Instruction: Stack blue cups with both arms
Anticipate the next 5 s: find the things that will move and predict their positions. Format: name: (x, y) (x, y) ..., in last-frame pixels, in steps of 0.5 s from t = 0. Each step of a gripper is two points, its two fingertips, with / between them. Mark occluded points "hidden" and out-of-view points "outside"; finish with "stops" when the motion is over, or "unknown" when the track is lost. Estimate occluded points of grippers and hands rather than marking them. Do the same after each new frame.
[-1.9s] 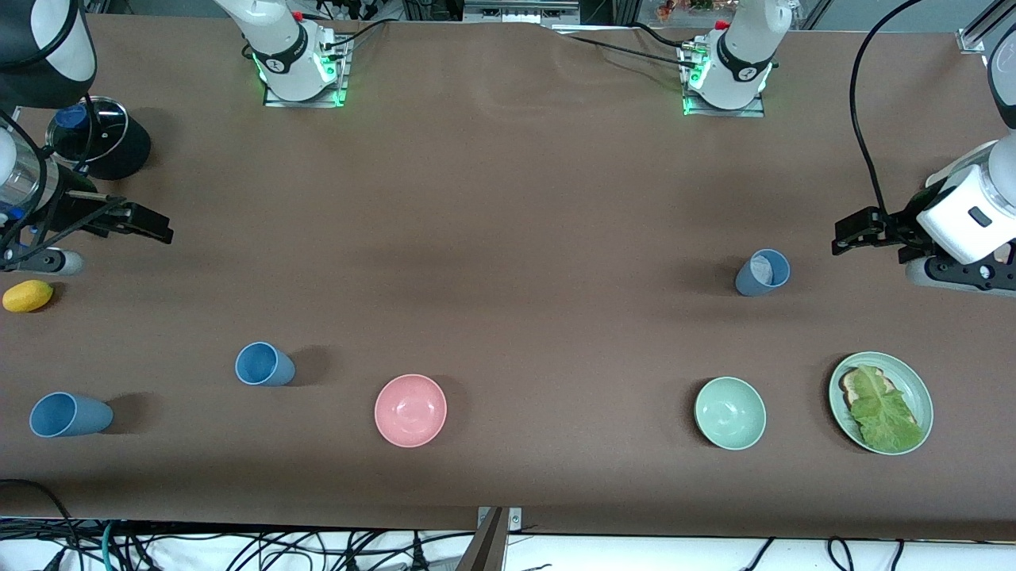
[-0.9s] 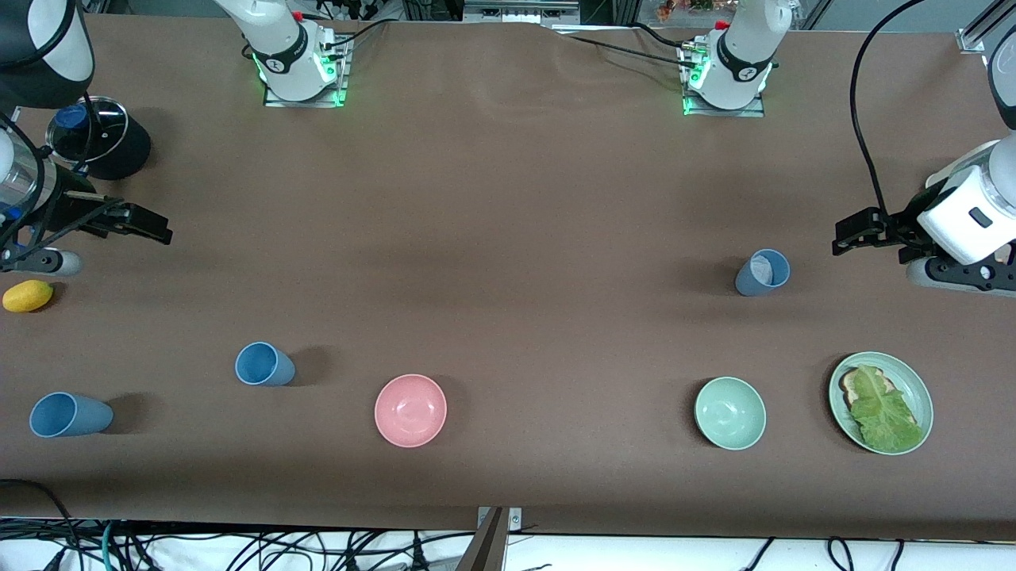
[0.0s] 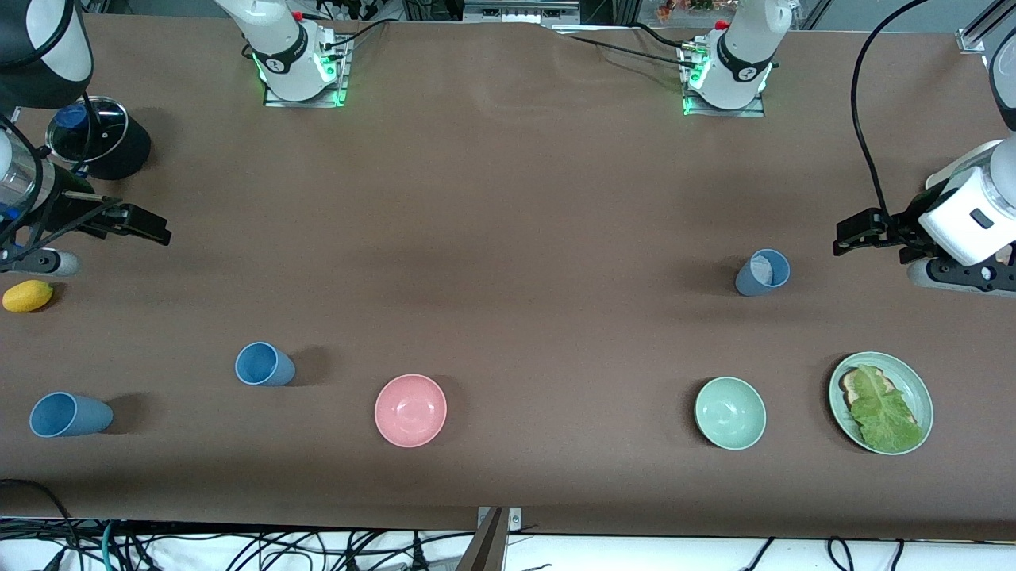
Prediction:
grey-blue cup: (762, 273) (762, 273) (762, 273) (762, 273) (762, 273) (762, 273) (762, 273) (746, 269) (691, 254) (619, 237) (554, 230)
robot's left gripper: (838, 248)/(899, 256) (838, 249)/(899, 256) (845, 250)/(906, 257) (859, 265)/(913, 273) (803, 265)/(850, 273) (783, 261)/(826, 267) (771, 266)/(809, 267) (767, 265)/(771, 265) (705, 250)/(706, 250) (636, 224)/(636, 224) (557, 210)/(558, 210)
robot's right gripper: (107, 233)/(165, 239) (107, 233)/(165, 239) (107, 233)/(165, 239) (106, 244)/(164, 250) (134, 288)/(189, 293) (158, 341)/(209, 342) (188, 390)/(236, 389) (203, 383)/(249, 381) (203, 375)/(249, 374) (216, 366)/(259, 365) (241, 364)/(251, 364)

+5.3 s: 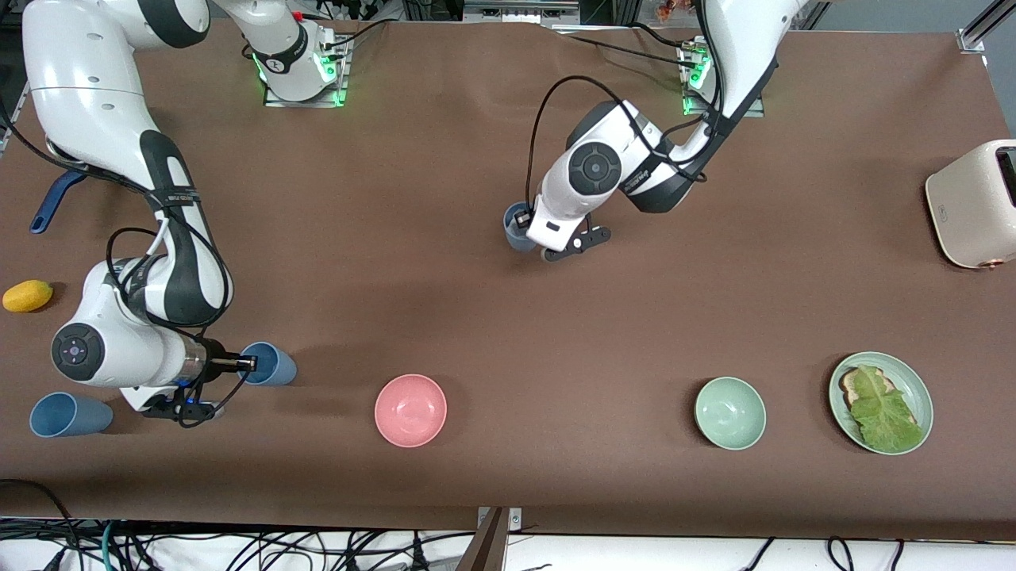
grey-blue cup: (521, 227) (528, 249) stops
blue cup: (267, 365) (267, 360) (312, 344) (370, 322) (429, 291) (489, 258) (525, 238) (534, 238) stops
robot's left gripper: (537, 217)/(538, 217) (539, 238)/(543, 237) (534, 242)/(567, 228) (595, 248)/(637, 229) (700, 285)/(745, 274) (786, 292)/(832, 293) (823, 293)/(876, 302) (819, 272)/(877, 281) (823, 241)/(882, 251) (831, 243)/(890, 252) (839, 242)/(900, 253)
robot's right gripper: (248, 363)/(250, 363) (245, 362)/(248, 362) (284, 346)/(287, 346) (352, 320)/(355, 321) (421, 284)/(423, 285) (479, 244)/(481, 246) (505, 225)/(507, 226) (520, 225)/(522, 227) (518, 224)/(520, 226) (515, 221)/(517, 223) (507, 217)/(523, 233)

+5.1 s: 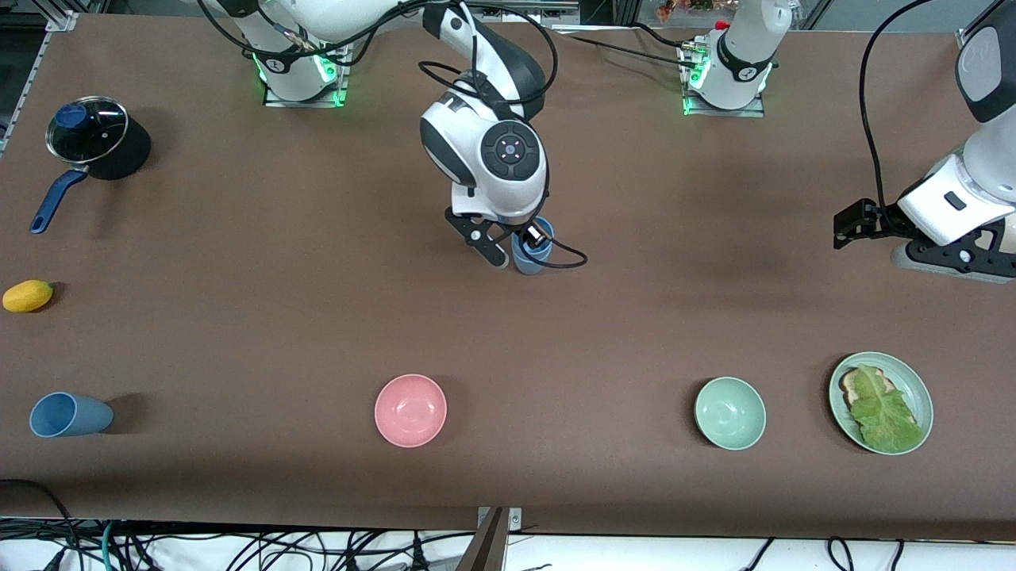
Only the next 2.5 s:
robot's left gripper: (838, 243)/(900, 253) (840, 246)/(903, 256) (860, 246)/(926, 255) stops
robot's right gripper: (502, 218)/(523, 239) (406, 251)/(449, 279) (213, 281)/(267, 290) (136, 249)/(194, 256) (133, 219)/(191, 225) (110, 216)/(167, 223)

